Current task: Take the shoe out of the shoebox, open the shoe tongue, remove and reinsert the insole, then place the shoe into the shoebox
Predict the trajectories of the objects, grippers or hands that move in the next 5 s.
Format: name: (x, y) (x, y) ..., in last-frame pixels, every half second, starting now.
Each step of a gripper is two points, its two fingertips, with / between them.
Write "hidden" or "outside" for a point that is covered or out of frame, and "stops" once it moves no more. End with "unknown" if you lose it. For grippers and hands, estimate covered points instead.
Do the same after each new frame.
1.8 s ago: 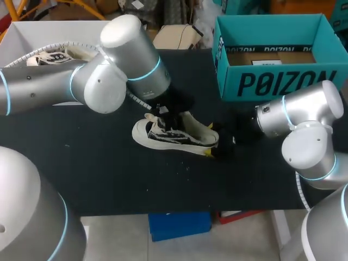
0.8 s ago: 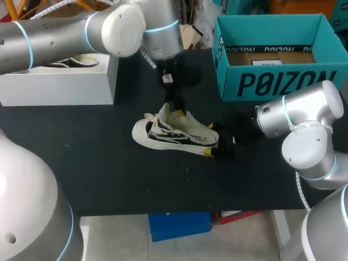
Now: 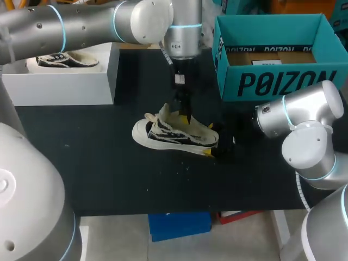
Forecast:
robot's left gripper: (187, 125)/(187, 125) (183, 126)/(183, 126) (180, 135)/(180, 135) (181, 146)/(181, 146) (182, 147)/(181, 148) (179, 144)/(179, 149) (176, 141)/(177, 148) (178, 140)/(178, 146) (179, 137)/(179, 142) (180, 141)/(180, 141) (185, 141)/(185, 141)

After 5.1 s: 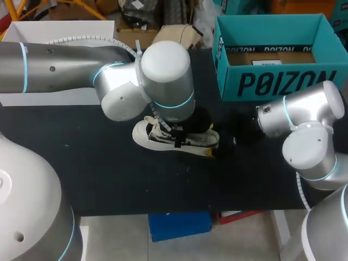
robot's left gripper: (186, 140)/(186, 140) (187, 139)/(187, 139) (183, 135)/(183, 135) (185, 132)/(185, 132) (185, 132)/(185, 132) (183, 131)/(183, 131) (183, 133)/(183, 133) (181, 145)/(181, 145) (182, 146)/(182, 146) (182, 141)/(181, 149) (179, 138)/(180, 147)

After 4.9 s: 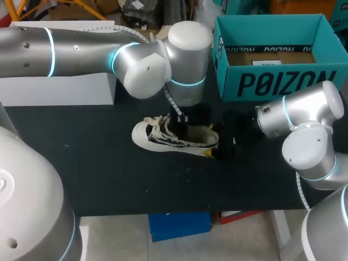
robot's left gripper: (179, 139)/(179, 147) (180, 136)/(181, 144) (180, 131)/(180, 139) (180, 133)/(180, 138) (183, 137)/(183, 141) (185, 142)/(185, 142) (186, 141)/(186, 141) (187, 137)/(187, 137) (183, 135)/(183, 135) (185, 131)/(185, 131) (188, 131)/(188, 131)

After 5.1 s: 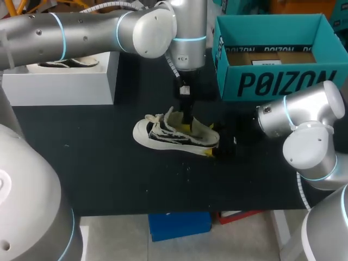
robot's left gripper: (189, 132)/(189, 132) (193, 141)/(193, 141) (193, 148)/(193, 148) (193, 147)/(193, 148) (186, 140)/(187, 148) (187, 136)/(188, 145) (185, 133)/(184, 141) (183, 133)/(183, 141) (184, 132)/(183, 140) (182, 138)/(182, 139) (183, 142)/(183, 143)

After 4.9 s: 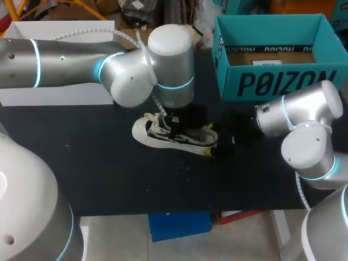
blue insole: hidden hidden hidden hidden (190, 136) (190, 137) (190, 137) (191, 137) (191, 137) (194, 137) (200, 135)
robot's left gripper: (182, 141)/(182, 142) (185, 141)/(185, 142) (187, 137)/(187, 137) (186, 134)/(186, 134) (188, 134)/(188, 134) (194, 136)/(188, 145) (194, 134)/(189, 143) (199, 134)/(193, 143) (205, 132)/(199, 142) (207, 134)/(206, 137) (217, 133)/(215, 135)

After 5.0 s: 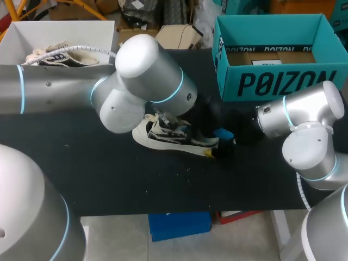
blue insole: (200, 135) (206, 127) (211, 119) (215, 111) (215, 109) (216, 104) (220, 96) (230, 85) (238, 80) stops
robot's left gripper: (217, 133)/(215, 135) (236, 119)/(236, 122) (231, 113)/(230, 116) (232, 101)/(232, 104) (230, 85)/(230, 88) (225, 88)/(224, 90) (229, 72)/(229, 74) (245, 56)/(245, 58) (249, 47)/(250, 48) stops
robot's right gripper: (203, 153)/(205, 135) (203, 153)/(205, 135) (203, 153)/(205, 135) (203, 153)/(205, 135) (203, 153)/(205, 135) (203, 153)/(205, 135) (203, 153)/(205, 135) (203, 153)/(205, 135) (203, 153)/(205, 135) (208, 156)/(209, 134) (220, 147)/(219, 124)

